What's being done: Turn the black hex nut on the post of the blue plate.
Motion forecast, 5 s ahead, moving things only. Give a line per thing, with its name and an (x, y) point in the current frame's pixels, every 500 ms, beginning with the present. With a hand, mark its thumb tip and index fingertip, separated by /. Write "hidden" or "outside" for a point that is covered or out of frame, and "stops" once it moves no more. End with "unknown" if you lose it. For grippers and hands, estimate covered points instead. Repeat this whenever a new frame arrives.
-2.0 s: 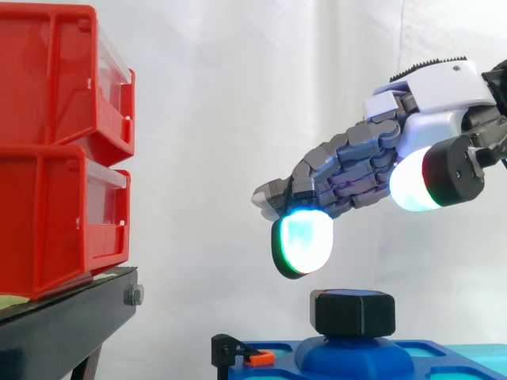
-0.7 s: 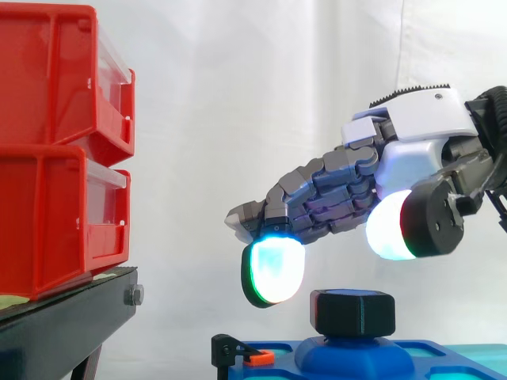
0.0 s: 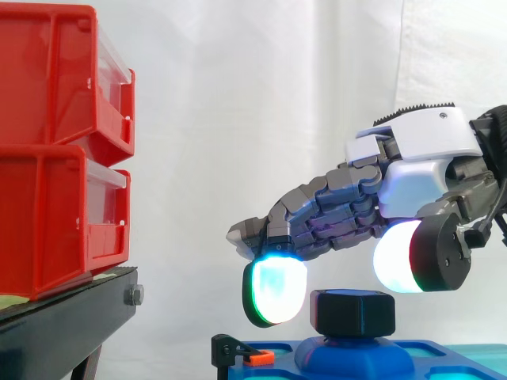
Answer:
five-fingered robot hand: (396, 269)/(276, 316) (394, 269)/(278, 314) (397, 272)/(284, 314) (406, 280)/(285, 319) (415, 287)/(287, 324) (431, 282)/(294, 319) (447, 278)/(304, 315) (465, 276)/(319, 314) (491, 266)/(346, 312) (505, 265)/(396, 315) (502, 213)/(393, 273)

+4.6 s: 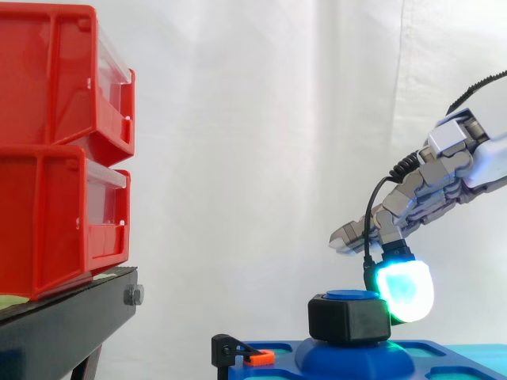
five-fingered robot hand: (505, 265)/(407, 316) (501, 200)/(390, 262) (484, 155)/(364, 225) (427, 190)/(309, 255) (385, 224)/(270, 283) (380, 234)/(269, 295) (381, 238)/(272, 301) (386, 252)/(277, 313) (384, 260)/(276, 319) (390, 265)/(281, 324) (397, 270)/(284, 325)

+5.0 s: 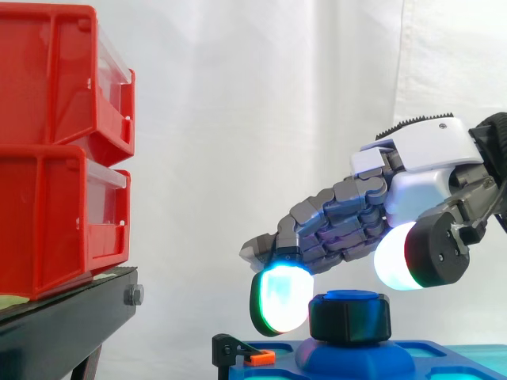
five-fingered robot hand: (397, 270)/(284, 325) (396, 261)/(286, 322) (395, 253)/(288, 319) (388, 219)/(293, 317) (368, 155)/(303, 321) (416, 230)/(312, 325) (447, 270)/(321, 328) (467, 289)/(326, 332) (473, 297)/(326, 332) (479, 291)/(330, 329) (436, 237)/(309, 288)

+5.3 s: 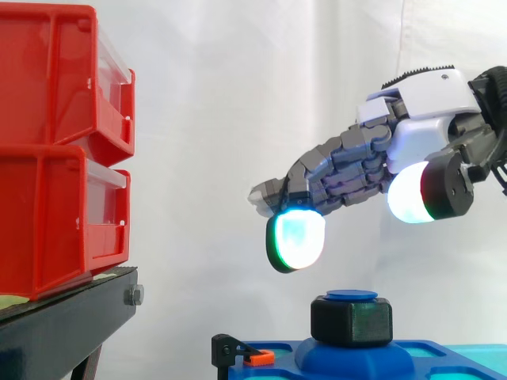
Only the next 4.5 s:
five-fingered robot hand: (410, 204)/(296, 263) (402, 199)/(288, 258) (395, 221)/(280, 284) (392, 229)/(277, 301) (394, 232)/(283, 312) (395, 234)/(287, 314) (399, 238)/(290, 315) (402, 242)/(293, 316) (409, 244)/(299, 317) (418, 246)/(307, 318)

